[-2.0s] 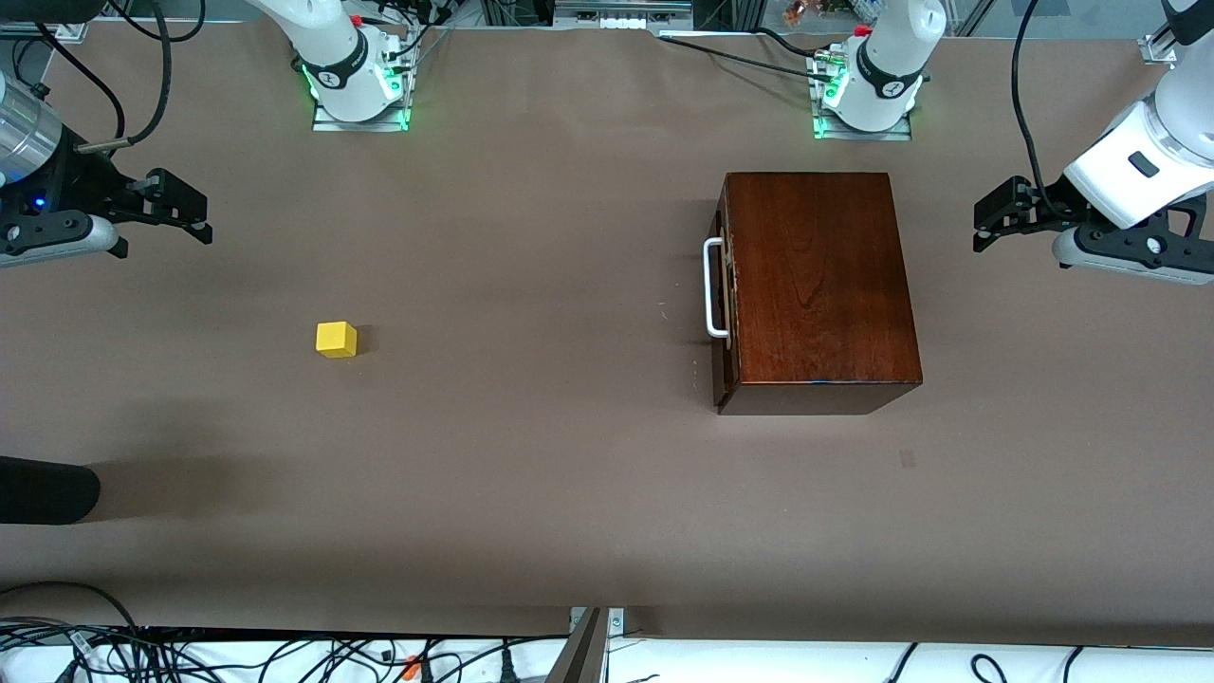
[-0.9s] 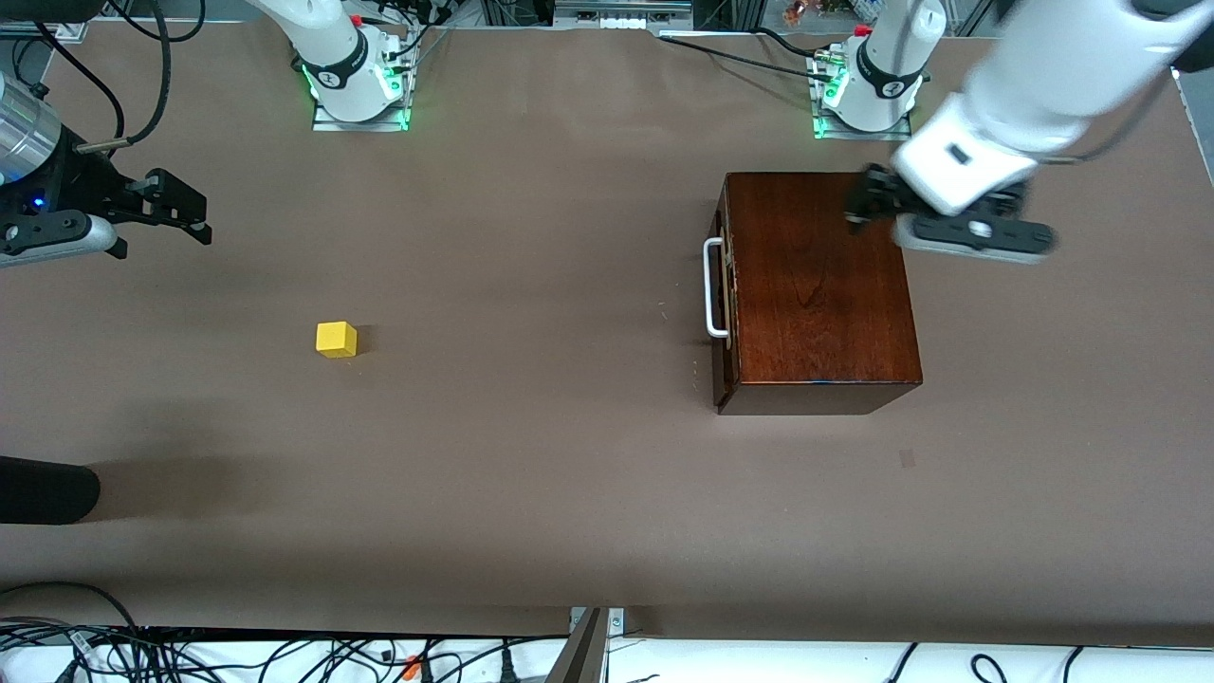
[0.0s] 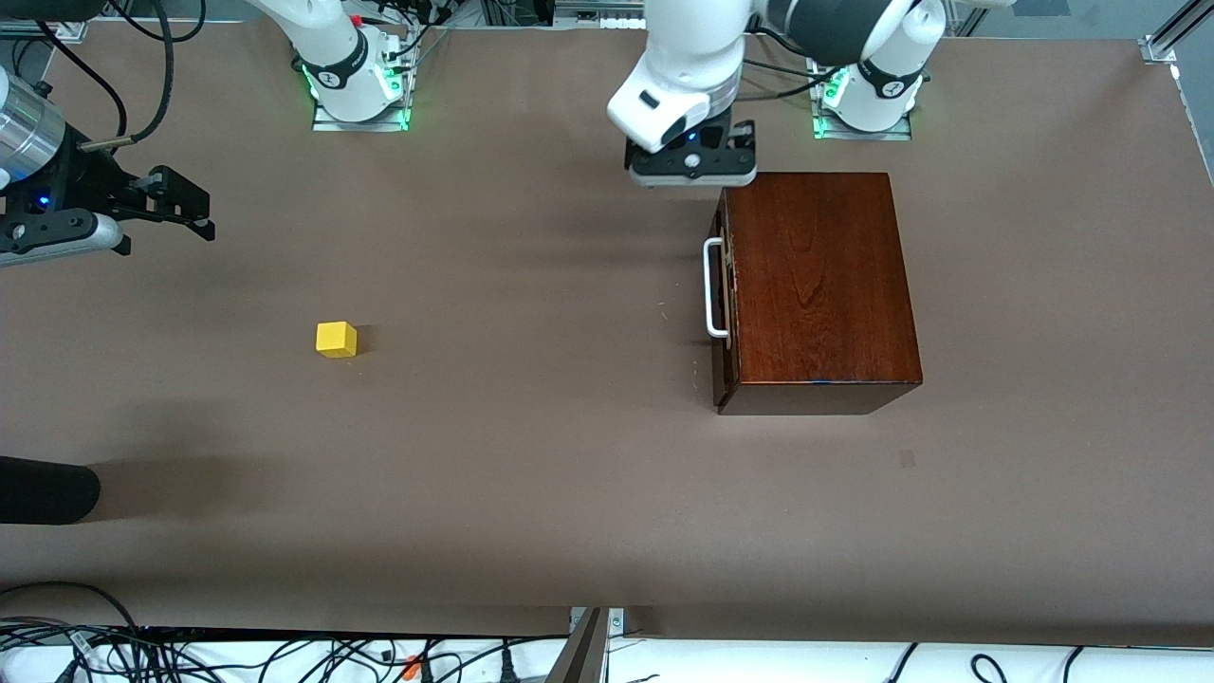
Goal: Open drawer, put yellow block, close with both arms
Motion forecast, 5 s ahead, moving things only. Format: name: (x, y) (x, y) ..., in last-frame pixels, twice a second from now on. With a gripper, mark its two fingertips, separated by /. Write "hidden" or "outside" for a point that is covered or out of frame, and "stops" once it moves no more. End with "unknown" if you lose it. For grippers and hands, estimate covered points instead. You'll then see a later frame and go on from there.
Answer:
wooden drawer with white handle: (799, 288) (799, 288) (799, 288) (799, 288) (799, 288) (799, 288) (794, 288) (785, 288) (775, 288) (764, 288) (751, 288)
robot's left gripper: (653, 184)/(721, 183) (648, 243)/(710, 243) (650, 268)/(708, 269) (658, 281)/(712, 281) (660, 291)/(713, 289) (660, 297)/(712, 293) (653, 296)/(706, 293) (644, 298)/(696, 293) (629, 298)/(681, 293) (615, 298)/(667, 293) (605, 298)/(656, 293)
robot's right gripper: (132, 248)/(209, 234) (128, 240)/(204, 228) (126, 240)/(202, 228) (126, 240)/(202, 228) (126, 240)/(202, 228) (126, 240)/(202, 228) (126, 241)/(202, 229) (125, 241)/(202, 229) (126, 248)/(203, 236) (146, 267)/(220, 255) (187, 298)/(255, 288)

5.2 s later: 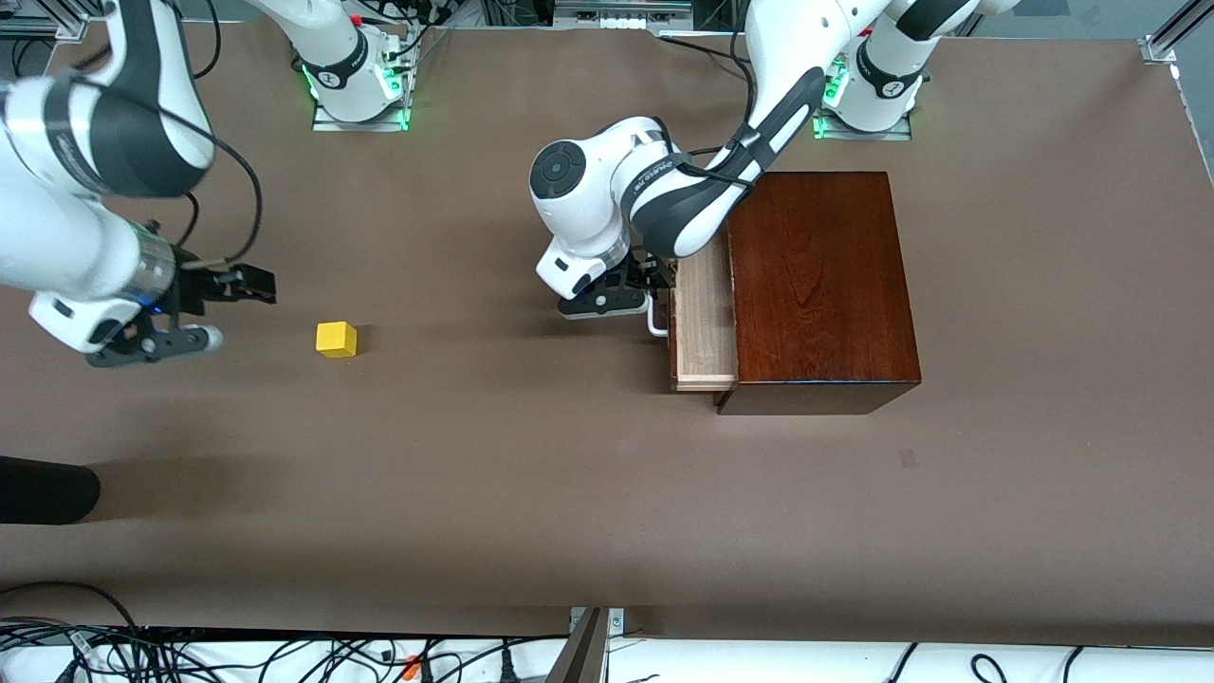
yellow block: (336, 340) (336, 340) (336, 340) (336, 340) (336, 340) (335, 342) (340, 345) (378, 329) (425, 302) hidden (687, 241)
wooden drawer with white handle: (746, 288) (725, 288) stops
robot's left gripper: (599, 298)/(651, 293) (579, 296)/(631, 292) (566, 288)/(620, 284) (598, 282)/(660, 276) (723, 307)/(794, 300) (808, 311)/(880, 307) (953, 278)/(1026, 279) (983, 247)/(1059, 252) (982, 241)/(1063, 248) stops
robot's right gripper: (207, 309)/(272, 299) (263, 335)/(319, 327) (290, 327)/(340, 321) (299, 331)/(348, 325) (308, 337)/(351, 333) (316, 342)/(344, 339) (321, 347)/(350, 343) (341, 337)/(373, 326) (454, 272)/(485, 250) (602, 218)/(623, 191) (678, 254)/(689, 226)

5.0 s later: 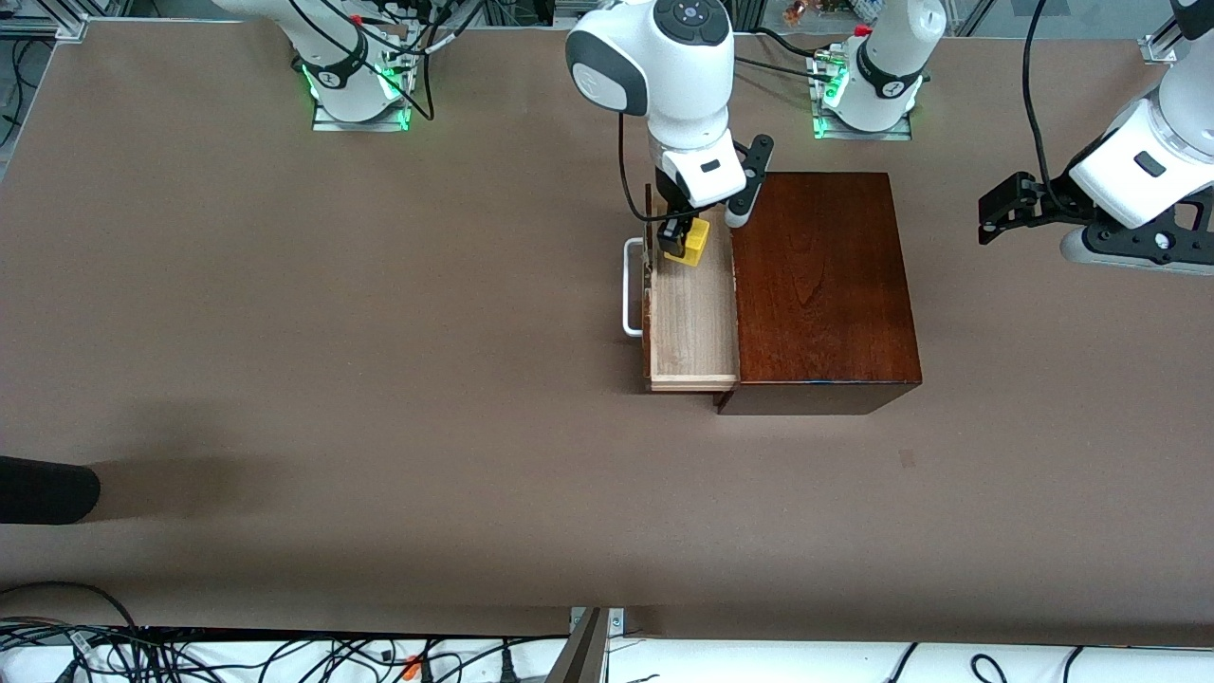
yellow block: (687, 241) (685, 258) (681, 269) (677, 280) stops
robot's left gripper: (984, 236)/(1064, 245) (983, 237)/(1064, 246) (985, 238)/(1066, 247) (986, 238)/(1067, 247) (986, 239)/(1067, 247) (986, 239)/(1067, 247) (976, 235)/(1056, 248) (917, 223)/(981, 270) (804, 207)/(832, 275) (682, 208)/(686, 272) (638, 234)/(632, 291)
robot's right gripper: (677, 253)/(689, 226) (680, 272)/(685, 244) (682, 291)/(684, 265) (675, 294)/(676, 268) (671, 293)/(671, 263) (670, 285)/(674, 237) (534, 308)/(566, 250) (288, 297)/(351, 243) (152, 280)/(225, 238) (145, 217)/(223, 190) (139, 209)/(216, 192)

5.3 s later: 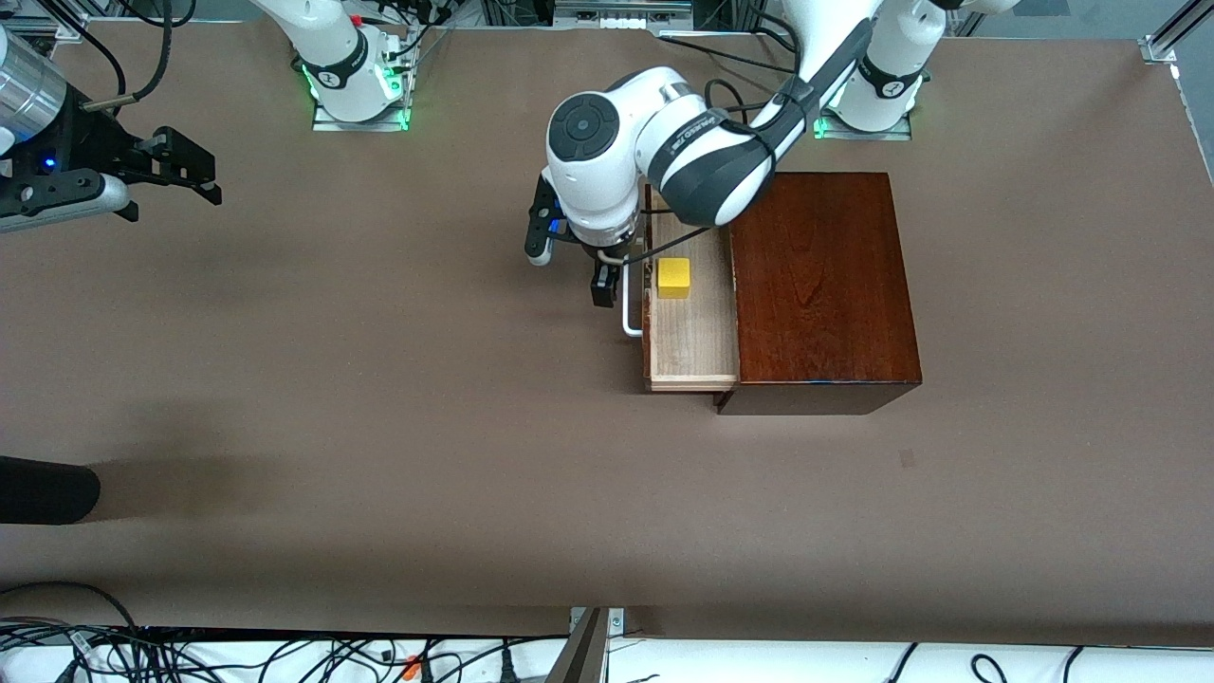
yellow block: (673, 277) (673, 277) (673, 277) (674, 277) (684, 277) (706, 278) hidden hidden hidden hidden hidden
wooden drawer with white handle: (721, 288) (721, 288) (721, 288) (721, 288) (731, 288) (753, 288) (776, 288) (799, 288) stops
robot's left gripper: (620, 244)/(612, 297) (623, 252)/(615, 303) (632, 245)/(623, 296) (639, 243)/(633, 293) (645, 245)/(641, 296) (670, 253)/(671, 304) (694, 257)/(697, 309) (723, 264)/(729, 316) (705, 264)/(722, 314) (673, 226)/(728, 260) (784, 242)/(861, 254)
robot's right gripper: (140, 214)/(216, 199) (121, 204)/(199, 193) (97, 207)/(179, 199) (96, 210)/(178, 202) (99, 213)/(181, 206) stops

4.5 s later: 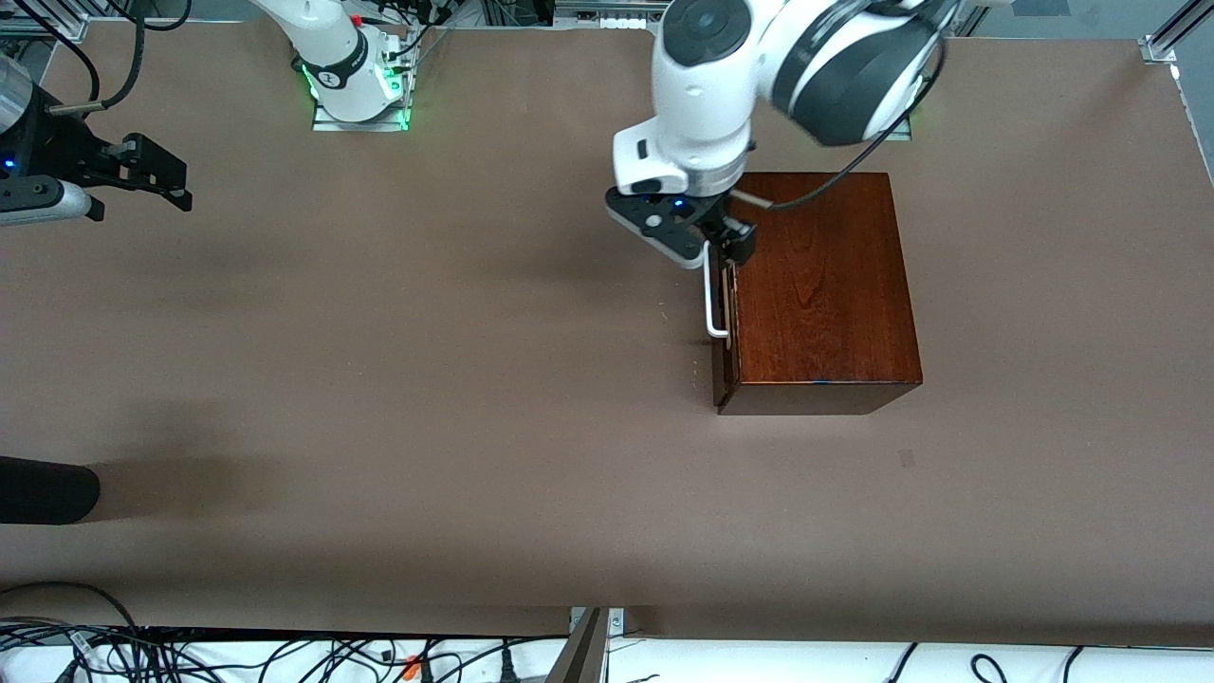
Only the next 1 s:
robot's left gripper: (671, 226)/(725, 261) (779, 241)/(856, 253) (913, 262)/(993, 258)

